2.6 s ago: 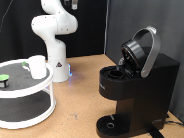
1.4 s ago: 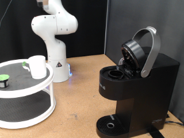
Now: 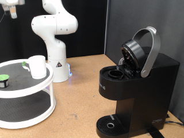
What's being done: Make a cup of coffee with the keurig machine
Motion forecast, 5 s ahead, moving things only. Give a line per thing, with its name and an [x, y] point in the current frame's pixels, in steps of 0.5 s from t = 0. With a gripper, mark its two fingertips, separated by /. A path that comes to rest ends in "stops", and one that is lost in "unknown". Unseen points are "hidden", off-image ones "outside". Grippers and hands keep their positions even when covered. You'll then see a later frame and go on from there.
green-topped coffee pod: [3, 81] [3, 81] [3, 81] [3, 81] [3, 81] [3, 81] [3, 81] [3, 81] [2, 81] [1, 77] [0, 62]
robot gripper: [14, 18]/[8, 14] [15, 24]/[4, 22] [11, 33]/[1, 32] [4, 44]/[0, 43] [4, 51]/[0, 50] [5, 65]/[0, 63] [7, 75]/[0, 73] [9, 81]/[0, 77] [8, 81]/[0, 78] [6, 76]/[0, 74] [1, 61]/[0, 59]

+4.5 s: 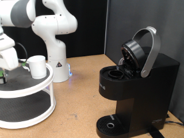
green-topped coffee pod: [1, 77] [0, 62] [9, 59] [25, 53] [40, 47] [60, 40] [72, 35] [88, 30] [101, 28] [107, 37] [109, 50]
robot gripper: [6, 76]/[0, 74] [1, 61]/[0, 59] [11, 58]/[7, 56] [25, 52]/[22, 50] [38, 46]/[37, 44] [58, 39]/[56, 37] [71, 34]/[68, 32] [88, 30]/[83, 27] [102, 27]/[96, 25] [109, 36]/[102, 34] [112, 50]/[105, 47]

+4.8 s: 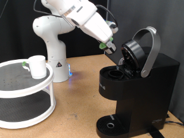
green-topped coffee pod: [108, 47] [112, 56] [112, 67] [114, 71] [114, 71] [115, 72] [115, 72] [115, 72] [115, 72] [115, 72] [116, 74]
robot gripper: [111, 46]/[104, 44] [115, 56]/[108, 53] [116, 67]/[109, 63] [118, 72]/[111, 67] [120, 73]/[111, 67] [121, 73]/[111, 67] [123, 74]/[110, 66] [125, 77]/[113, 69] [128, 75]/[116, 67] [131, 76]/[119, 68] [132, 77]/[120, 70]

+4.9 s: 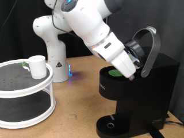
robot gripper: [133, 79]/[120, 71] [129, 71]/[119, 64] [123, 65]/[115, 59] [115, 53]/[108, 48] [108, 41]/[102, 37] [112, 38]/[99, 34] [124, 33]/[105, 28] [127, 32]/[108, 27] [133, 27]/[114, 23] [139, 24]/[119, 20] [141, 22]/[122, 18]

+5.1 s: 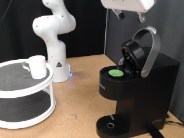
black Keurig lid with silver handle: [140, 52] [140, 52] [140, 52] [140, 52] [140, 52] [140, 52] [139, 52] [137, 51] [133, 53] [129, 56] [127, 59]
robot gripper: [142, 22]/[122, 18] [158, 19]/[136, 16] [172, 19]/[149, 16] [174, 25]/[153, 21] [167, 27]/[157, 24] [161, 28]/[159, 27] [156, 29]/[153, 28] [151, 29]/[148, 28] [142, 31]/[139, 30] [130, 35]/[127, 34] [118, 40]/[115, 39]

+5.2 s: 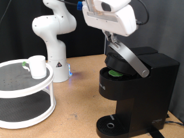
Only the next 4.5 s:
black Keurig lid with silver handle: [126, 61] [135, 55] [140, 52] [140, 52] [140, 52] [140, 52] [140, 52] [140, 52] [138, 52] [134, 52]
robot gripper: [114, 42]/[111, 41] [111, 46]/[108, 45] [117, 42]/[114, 41] [134, 24]/[131, 23] [154, 19]/[151, 18] [161, 21]/[158, 20] [160, 25]/[157, 24] [156, 28]/[153, 27] [152, 29]/[149, 28] [143, 30]/[140, 29]

